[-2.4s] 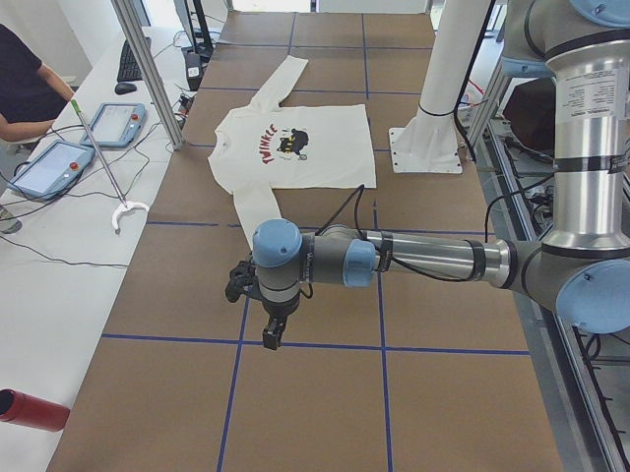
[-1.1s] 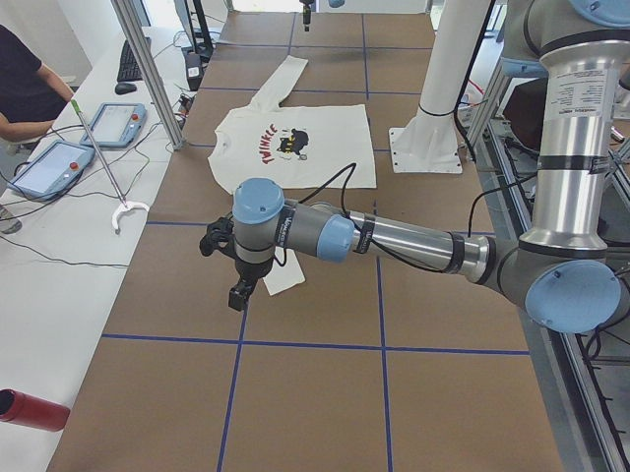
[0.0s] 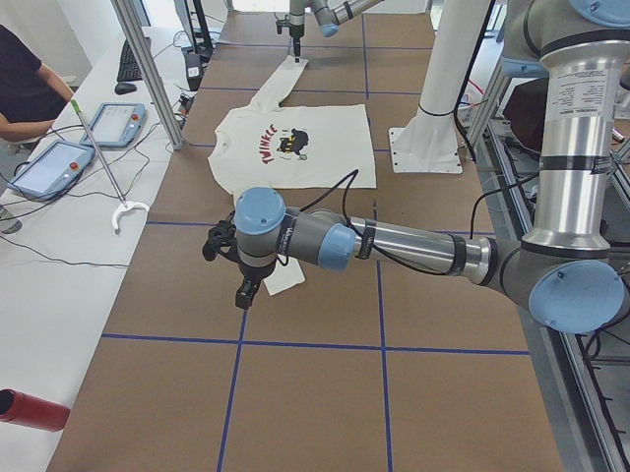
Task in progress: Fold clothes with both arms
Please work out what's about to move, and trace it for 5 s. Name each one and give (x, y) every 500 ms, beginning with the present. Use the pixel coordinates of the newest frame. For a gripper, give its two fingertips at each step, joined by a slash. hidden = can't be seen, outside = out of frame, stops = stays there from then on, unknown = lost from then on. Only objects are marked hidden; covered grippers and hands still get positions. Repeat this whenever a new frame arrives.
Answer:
robot's left gripper: (248, 303)/(264, 271) (248, 302)/(264, 271) (247, 302)/(263, 271) (246, 302)/(262, 271) (245, 301)/(261, 269) (245, 301)/(261, 269) (244, 304)/(260, 272) (243, 306)/(259, 274) (243, 306)/(259, 274) (242, 306)/(256, 273) (245, 295)/(252, 264)
robot's right gripper: (298, 63)/(297, 55) (300, 64)/(298, 56) (298, 63)/(298, 61) (294, 61)/(294, 60) (277, 60)/(277, 60) (249, 64)/(249, 64) (238, 102)/(238, 102) (249, 135)/(249, 135) (254, 152)/(254, 150) (254, 154)/(257, 147) (256, 136)/(262, 126)

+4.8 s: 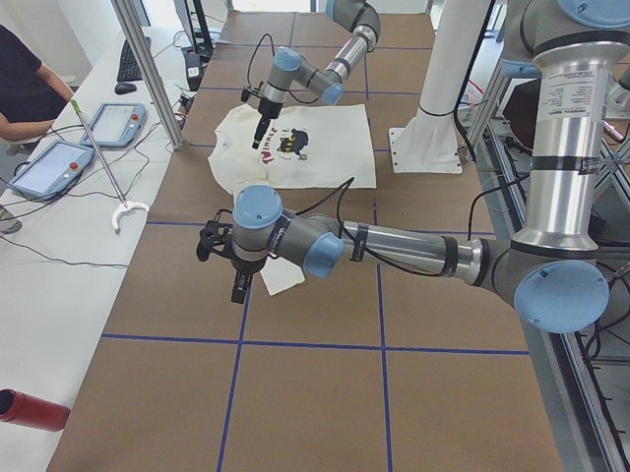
robot's left gripper: (240, 297)/(250, 265) (265, 290)/(266, 261) (287, 288)/(283, 262) (287, 293)/(282, 268) (283, 297)/(279, 272) (281, 295)/(278, 272) (281, 293)/(279, 279) (280, 290)/(279, 279) (280, 288)/(279, 280) (282, 294)/(279, 275) (284, 300)/(280, 276)
robot's right gripper: (255, 149)/(259, 140) (261, 110)/(266, 98) (268, 72)/(270, 62) (272, 61)/(273, 52) stops

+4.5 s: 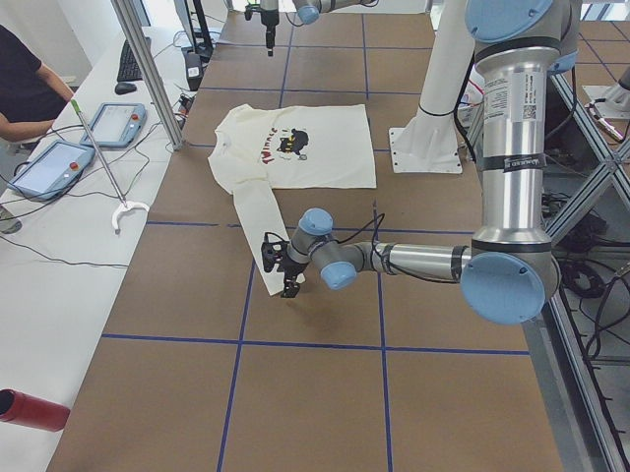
cream long-sleeve shirt with cat print: (285, 161) (285, 161) (285, 161) (286, 162) (286, 161) (287, 158) (288, 153) (288, 146) stops
robot's left gripper: (282, 294)/(279, 275) (284, 301)/(280, 276) (283, 298)/(279, 278) (281, 291)/(279, 283) (281, 275)/(280, 274) (271, 222)/(271, 221) (260, 140)/(260, 140) (250, 87)/(250, 86) (254, 89)/(254, 88) (265, 96)/(265, 95) (267, 103)/(266, 89)
robot's right gripper: (272, 57)/(273, 48) (272, 57)/(273, 48) (271, 56)/(273, 47) (271, 56)/(273, 47) (271, 55)/(273, 46) (278, 50)/(280, 42) (287, 41)/(290, 32) (291, 36)/(293, 27) stops

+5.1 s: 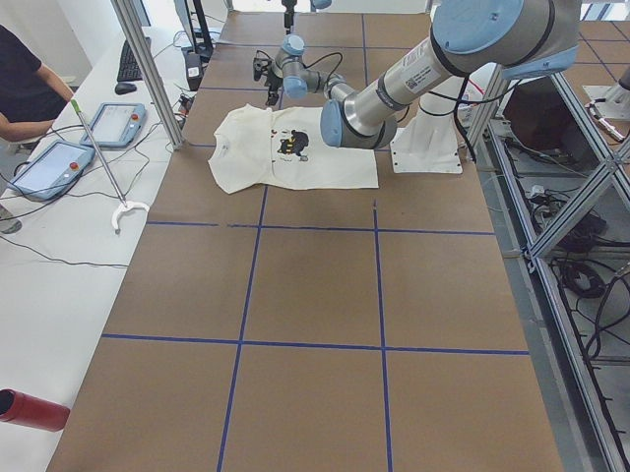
robot's left gripper: (267, 104)/(267, 89) (275, 124)/(277, 106) (292, 150)/(298, 132) (300, 155)/(308, 137) (300, 154)/(309, 135) (300, 152)/(309, 134) (300, 152)/(309, 134) (300, 152)/(309, 133) (300, 151)/(308, 133) (302, 155)/(309, 136) (341, 165)/(338, 145)
robot's right gripper: (289, 36)/(292, 27) (294, 51)/(298, 43) (320, 77)/(324, 68) (345, 98)/(347, 89) (355, 106)/(356, 96) (356, 111)/(357, 100) (357, 111)/(358, 100) (358, 111)/(358, 103) (359, 108)/(359, 107) stops

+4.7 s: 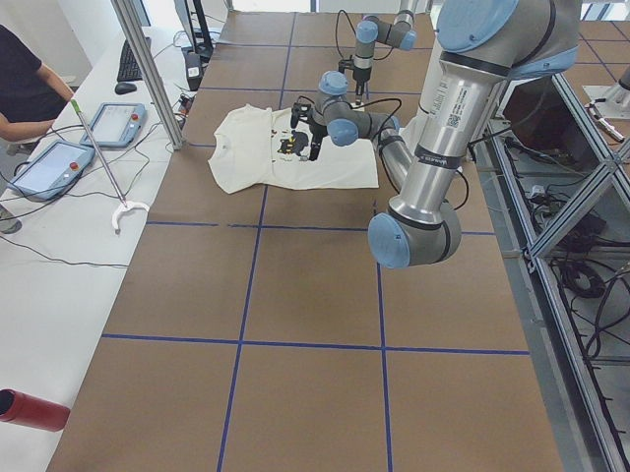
cream long-sleeve shirt with cat print: (291, 148) (291, 148) (291, 148) (291, 148) (291, 147) (291, 147) (292, 147) (292, 146) (298, 144) (307, 142) (316, 140)
robot's left gripper: (311, 159)/(315, 140) (355, 169)/(351, 150) (368, 183)/(362, 167) (370, 190)/(364, 176) (375, 191)/(370, 179) (375, 189)/(372, 181) (375, 186)/(373, 183) (374, 182)/(373, 182) (376, 167)/(376, 167) (393, 145)/(393, 144) (403, 137)/(403, 137)
robot's right gripper: (358, 106)/(358, 105) (357, 102)/(357, 102) (356, 101)/(356, 101) (356, 100)/(356, 100) (354, 100)/(355, 99) (354, 99)/(354, 99) (354, 99)/(354, 98) (353, 98)/(354, 98) (361, 86)/(361, 86) (380, 76)/(380, 76) (383, 73)/(383, 73)

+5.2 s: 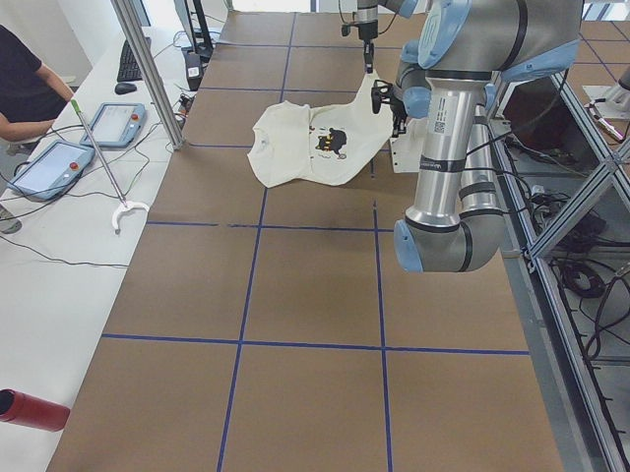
cream long-sleeve shirt with cat print: (320, 139) (310, 140) (302, 141) (298, 143) (293, 144) stops
robot's left gripper: (395, 137)/(395, 137) (357, 141)/(357, 140) (323, 144)/(323, 144) (291, 161)/(291, 161) (276, 171)/(276, 171) (268, 171)/(268, 170) (266, 171)/(266, 170) (264, 173)/(265, 158) (267, 163)/(268, 144) (269, 160)/(270, 142) (271, 160)/(272, 141)
robot's right gripper: (371, 74)/(371, 74) (340, 69)/(340, 69) (313, 72)/(314, 72) (293, 75)/(293, 75) (281, 82)/(281, 82) (273, 88)/(273, 88) (270, 92)/(271, 91) (272, 93)/(279, 88) (304, 101)/(312, 93) (319, 107)/(325, 98) (322, 110)/(327, 103)

